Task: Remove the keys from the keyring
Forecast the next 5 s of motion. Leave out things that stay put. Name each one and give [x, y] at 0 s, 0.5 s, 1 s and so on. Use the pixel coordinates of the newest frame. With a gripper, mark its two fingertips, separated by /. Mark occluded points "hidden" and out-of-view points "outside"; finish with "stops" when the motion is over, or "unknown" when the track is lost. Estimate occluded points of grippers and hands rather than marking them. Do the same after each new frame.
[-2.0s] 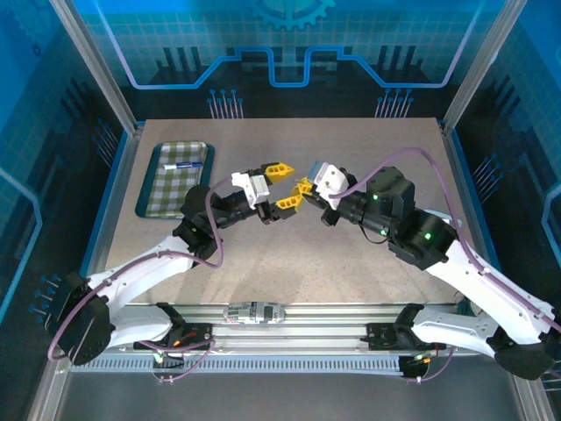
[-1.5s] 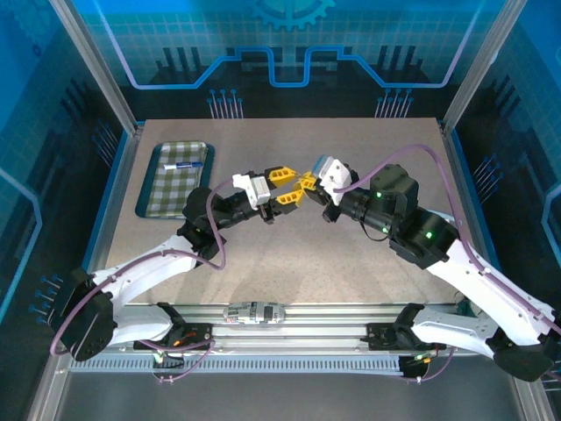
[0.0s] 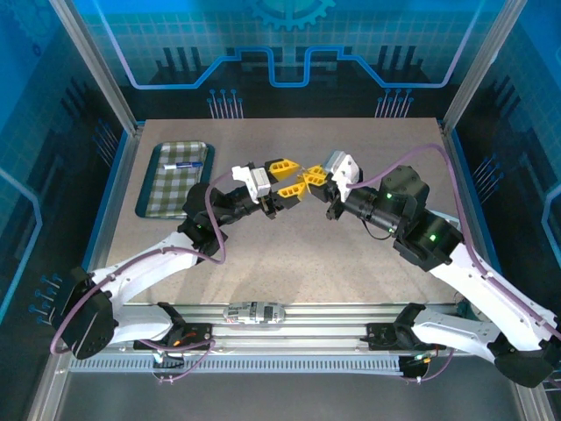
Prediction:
robot's left gripper: [300, 166]/[307, 182] [305, 175]/[306, 177] [301, 178]/[301, 178] [298, 176]/[298, 176] [300, 173]/[300, 174] [290, 162]/[302, 195] [264, 145]/[281, 167] [289, 162]/[302, 193] [302, 160]/[310, 182] [307, 166]/[311, 178] [309, 170]/[309, 171]

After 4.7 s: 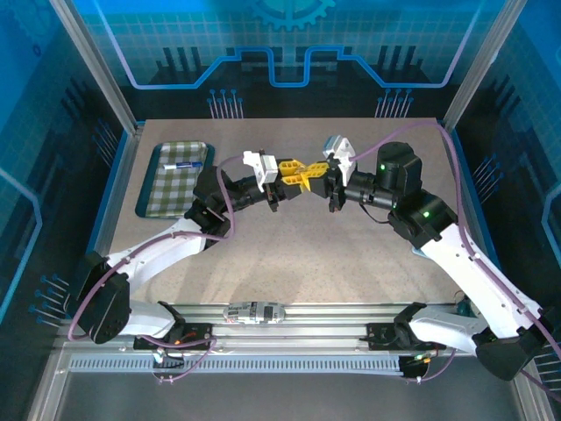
small silver key: [309, 168] [312, 169] [315, 180] [315, 187] [314, 189] [312, 190] [309, 187] [305, 186] [302, 188] [298, 190] [296, 193]
keyring with yellow tag: [302, 175] [303, 176] [305, 185] [305, 191] [304, 192] [302, 192] [299, 190] [297, 191] [295, 193] [292, 198] [291, 202]
robot's left gripper: [307, 168]/[310, 175] [308, 171]/[308, 172] [310, 182]/[310, 183] [308, 185]/[309, 186] [308, 186]/[308, 186] [307, 185]/[308, 185] [306, 183]/[306, 184] [305, 185]/[305, 186] [303, 189]/[303, 190] [299, 193]/[299, 194] [298, 196]/[298, 197]
robot's right gripper: [304, 174]/[304, 174] [306, 172]/[306, 172] [314, 184]/[314, 184] [312, 188]/[312, 188] [312, 190]/[312, 189] [310, 190]/[310, 190] [305, 186]/[305, 186] [301, 185]/[302, 185] [300, 189]/[300, 188] [296, 192]/[296, 191] [296, 194]/[296, 193]

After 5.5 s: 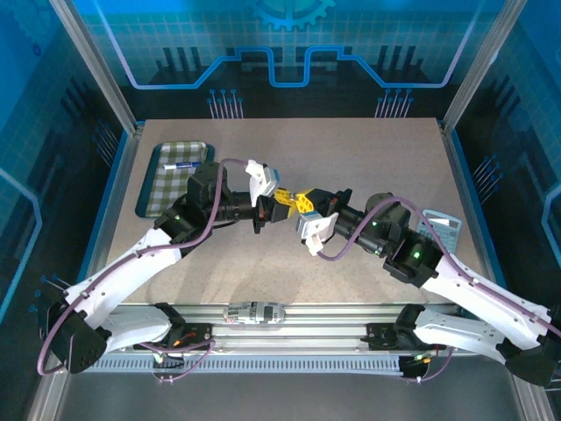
small silver key: [298, 197] [297, 199] [295, 201] [295, 203] [287, 198] [284, 190] [287, 183] [291, 176] [293, 176] [295, 179] [298, 178]
keyring with yellow tag: [292, 205] [291, 207] [289, 209] [288, 211] [280, 203] [277, 195] [281, 189] [286, 184] [288, 185] stops
robot's left gripper: [297, 200]/[297, 200] [296, 201]/[297, 202] [294, 203]/[294, 204] [293, 204]/[294, 204] [287, 198]/[287, 198] [281, 194]/[281, 195] [286, 186]/[286, 187] [291, 173]/[294, 179] [286, 158]/[298, 181] [283, 155]/[299, 185] [283, 159]/[298, 190]
robot's right gripper: [298, 198]/[299, 198] [299, 201]/[299, 201] [295, 203]/[295, 203] [297, 208]/[297, 207] [287, 201]/[287, 201] [278, 196]/[278, 196] [280, 187]/[280, 186] [287, 176]/[287, 176] [291, 177]/[291, 177] stops

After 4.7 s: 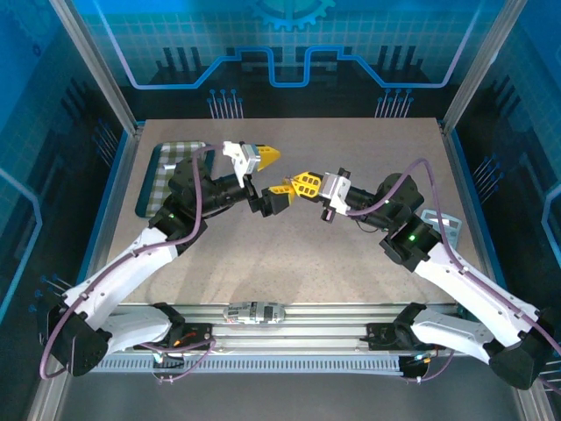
small silver key: [296, 180] [300, 177] [303, 174] [307, 175] [309, 173] stops
keyring with yellow tag: [291, 189] [291, 184] [291, 179] [294, 180] stops
robot's left gripper: [282, 157]/[298, 188] [296, 175]/[304, 211] [291, 180]/[300, 217] [279, 171]/[292, 211] [268, 154]/[276, 172] [287, 153]/[292, 168] [293, 157]/[295, 170] [297, 166]/[298, 169] [296, 165]/[296, 165] [283, 149]/[284, 152] [284, 145]/[289, 162]
robot's right gripper: [293, 180]/[293, 179] [295, 173]/[295, 172] [295, 176]/[295, 175] [306, 177]/[307, 177] [308, 181]/[308, 181] [307, 172]/[307, 172] [305, 176]/[306, 176] [305, 176]/[305, 176] [306, 177]/[306, 176] [311, 178]/[311, 177] [307, 175]/[307, 174]

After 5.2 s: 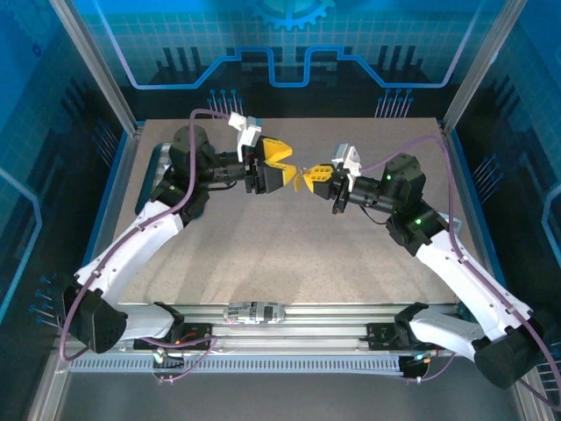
small silver key: [309, 171] [309, 169] [309, 170] [311, 171] [310, 171] [309, 171] [307, 175] [301, 186] [302, 186] [304, 180] [305, 176]
keyring with yellow tag: [298, 180] [296, 178] [296, 175] [297, 178] [297, 179] [297, 180] [296, 185] [294, 195] [290, 192] [291, 186] [292, 183]
robot's left gripper: [291, 151]/[295, 168] [298, 167]/[299, 170] [294, 163]/[294, 163] [280, 142]/[284, 153] [291, 152]/[294, 165] [297, 163]/[298, 169] [297, 160]/[297, 161] [282, 140]/[283, 140] [283, 152]/[287, 159] [291, 167]/[292, 177] [295, 172]/[295, 172]
robot's right gripper: [306, 175]/[306, 175] [306, 174]/[306, 174] [307, 175]/[307, 174] [308, 176]/[308, 176] [306, 176]/[306, 176] [306, 176]/[306, 176] [307, 174]/[308, 174] [295, 196]/[295, 195] [303, 186]/[303, 186] [302, 180]/[302, 180] [301, 181]/[302, 181]

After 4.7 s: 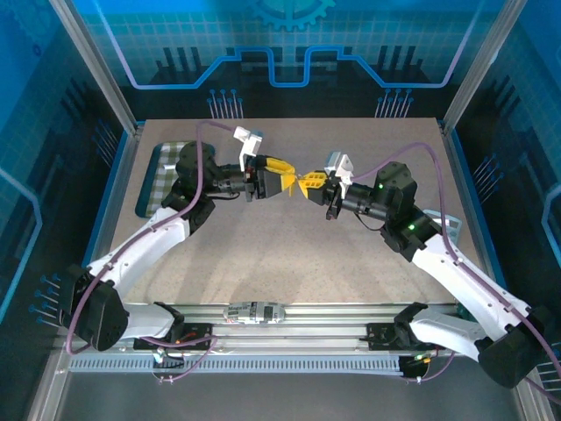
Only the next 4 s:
small silver key: [304, 177] [305, 175] [296, 192] [309, 197] [322, 202] [334, 211] stops
keyring with yellow tag: [292, 184] [293, 182] [289, 171] [277, 187] [264, 203] stops
robot's left gripper: [294, 170]/[295, 177] [294, 168]/[294, 168] [289, 152]/[289, 152] [270, 162]/[270, 162] [261, 193]/[262, 192] [246, 186]/[263, 181] [218, 182]/[248, 175] [181, 198]/[212, 197] [176, 199]/[207, 196]
robot's right gripper: [301, 181]/[301, 181] [302, 179]/[303, 179] [296, 194]/[296, 194] [317, 179]/[318, 179] [320, 203]/[321, 203] [328, 204]/[332, 205] [339, 182]/[367, 184] [365, 196]/[396, 193] [362, 200]/[392, 196]

